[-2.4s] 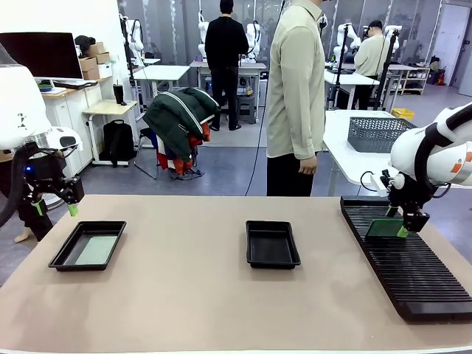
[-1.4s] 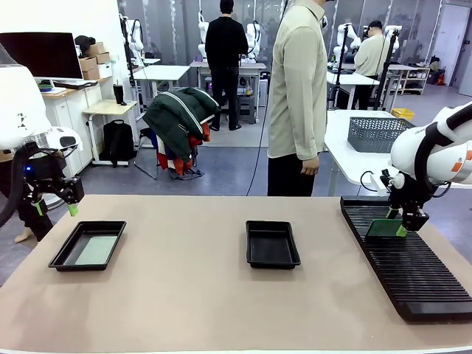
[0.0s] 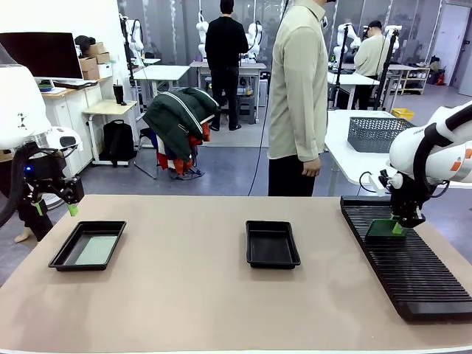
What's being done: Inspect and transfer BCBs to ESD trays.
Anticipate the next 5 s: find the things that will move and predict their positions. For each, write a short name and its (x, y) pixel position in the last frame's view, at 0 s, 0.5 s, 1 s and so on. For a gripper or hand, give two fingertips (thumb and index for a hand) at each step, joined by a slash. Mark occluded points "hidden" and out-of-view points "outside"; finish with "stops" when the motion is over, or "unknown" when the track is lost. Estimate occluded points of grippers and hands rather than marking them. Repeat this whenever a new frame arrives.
green circuit board: (388, 229) (388, 229) (390, 229) (390, 229) (392, 223) (394, 217) (414, 184) (431, 157) (433, 153) (433, 153) (418, 162)
human hand: (302, 174)/(308, 176) (300, 176)/(306, 178) (299, 178)/(305, 179) (302, 178)/(308, 180) (302, 178)/(308, 180) (302, 178)/(308, 179) (299, 181)/(305, 181) (298, 183)/(304, 183) stops
robot's right gripper: (393, 227)/(396, 232) (394, 228)/(395, 231) (394, 228)/(395, 228) (394, 228)/(395, 228) (394, 228)/(395, 228) (396, 217)/(397, 218) (416, 183)/(417, 184) (433, 155)/(433, 156) (435, 150)/(436, 151) (436, 150)/(436, 151) (429, 155)/(430, 155)

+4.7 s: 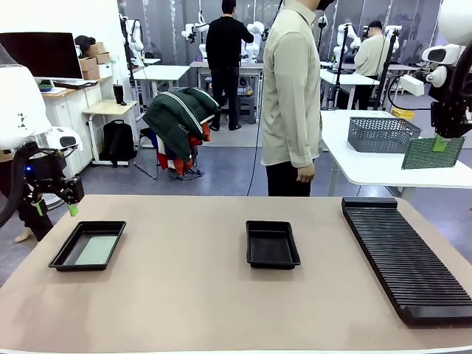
green circuit board: (433, 153) (408, 168) (370, 184) (331, 204) (295, 216) (277, 225) (271, 233) (268, 237) (269, 240) stops
human hand: (296, 181)/(302, 181) (295, 182)/(301, 183) (294, 183)/(300, 183) (296, 182)/(302, 183) (298, 181)/(304, 182) (301, 179)/(307, 180) (302, 174)/(307, 175) (298, 170)/(304, 170) (292, 169)/(298, 170) stops
robot's right gripper: (436, 150)/(436, 151) (415, 164)/(415, 164) (375, 180)/(375, 180) (334, 204)/(334, 204) (297, 215)/(297, 214) (278, 227)/(278, 226) (273, 234)/(273, 233) (271, 237)/(271, 236) (271, 239)/(271, 239) (270, 243)/(269, 243) (270, 243)/(270, 242)

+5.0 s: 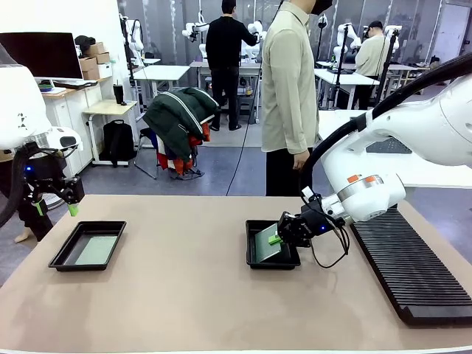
human hand: (294, 168)/(299, 170) (292, 169)/(297, 170) (294, 168)/(299, 170) (296, 170)/(302, 172) (296, 174)/(302, 176) (293, 179)/(299, 181) stops
robot's left gripper: (73, 215)/(46, 213) (73, 215)/(46, 213) (73, 215)/(46, 213) (73, 215)/(46, 213) (73, 215)/(46, 213) (73, 215)/(46, 213) (74, 215)/(46, 213) (74, 215)/(46, 213) (74, 215)/(46, 213) (74, 215)/(47, 213) (111, 207)/(85, 208)
robot's right gripper: (270, 243)/(270, 242) (271, 244)/(269, 241) (278, 245)/(268, 235) (287, 244)/(265, 230) (302, 233)/(274, 223) (318, 221)/(287, 216) stops

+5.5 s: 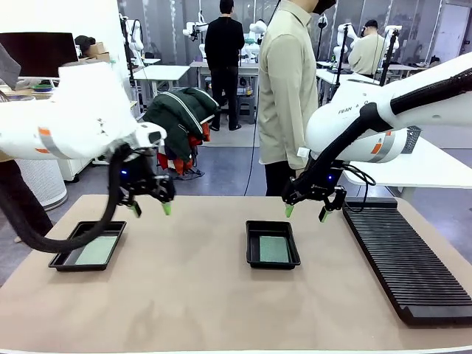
human hand: (295, 181)/(301, 182) (295, 181)/(301, 182) (296, 182)/(302, 183) (299, 183)/(305, 183) (299, 182)/(305, 183) (299, 180)/(305, 181) (301, 174)/(307, 176) (301, 168)/(307, 169) (299, 166)/(305, 167) stops
robot's left gripper: (170, 213)/(143, 215) (218, 227)/(190, 231) (252, 229)/(225, 232) (265, 238)/(239, 238) (263, 240)/(238, 239) (261, 241)/(237, 240) (262, 240)/(237, 240) (260, 240)/(238, 239) (256, 240)/(240, 240) (254, 242)/(245, 242) (251, 242)/(248, 242)
robot's right gripper: (320, 220)/(288, 215) (329, 218)/(298, 211) (350, 224)/(324, 213) (357, 228)/(333, 216) stops

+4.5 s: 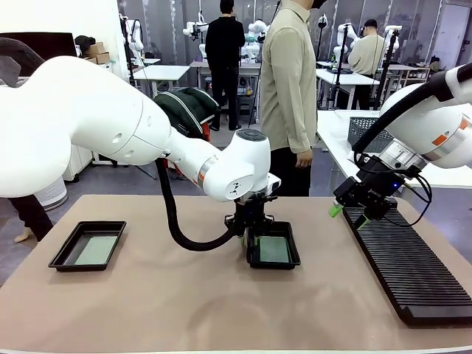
green circuit board: (274, 249) (274, 249) (274, 249) (274, 248) (274, 247) (270, 240) (256, 232) (225, 224) (198, 225) (180, 234) (161, 242)
black plastic tray: (272, 245) (272, 245) (272, 245) (273, 244) (273, 242) (268, 236) (253, 228) (221, 219) (194, 221) (175, 229) (156, 237)
human hand: (296, 166)/(302, 167) (297, 166)/(302, 167) (299, 165)/(305, 167) (296, 167)/(304, 171) (293, 169)/(303, 175) (287, 169)/(297, 177) (285, 167)/(294, 176) (286, 166)/(294, 175) (288, 167)/(296, 174) (290, 166)/(297, 171) (292, 166)/(298, 169)
robot's left gripper: (254, 242)/(245, 242) (251, 242)/(248, 242) (250, 243)/(249, 243) (251, 242)/(250, 242) (252, 239)/(251, 239) (246, 231)/(245, 231) (239, 227)/(238, 227) (206, 216)/(205, 216) (168, 217)/(167, 218) (143, 229)/(143, 230) (136, 236)/(135, 236)

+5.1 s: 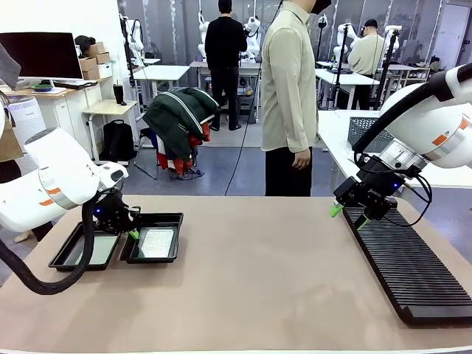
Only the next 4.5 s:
human hand: (293, 166)/(299, 168) (293, 166)/(299, 168) (293, 166)/(299, 168) (293, 166)/(299, 168) (293, 166)/(299, 168) (293, 166)/(299, 168) (293, 166)/(299, 168) (292, 168)/(298, 170) (293, 173)/(299, 176) (293, 179)/(299, 181)
robot's left gripper: (136, 237)/(135, 237) (137, 241)/(136, 241) (136, 242)/(135, 242) (136, 242)/(135, 242) (136, 242)/(134, 242) (141, 240)/(126, 243) (143, 227)/(114, 230) (132, 217)/(98, 216) (129, 216)/(93, 214) (129, 216)/(93, 214)

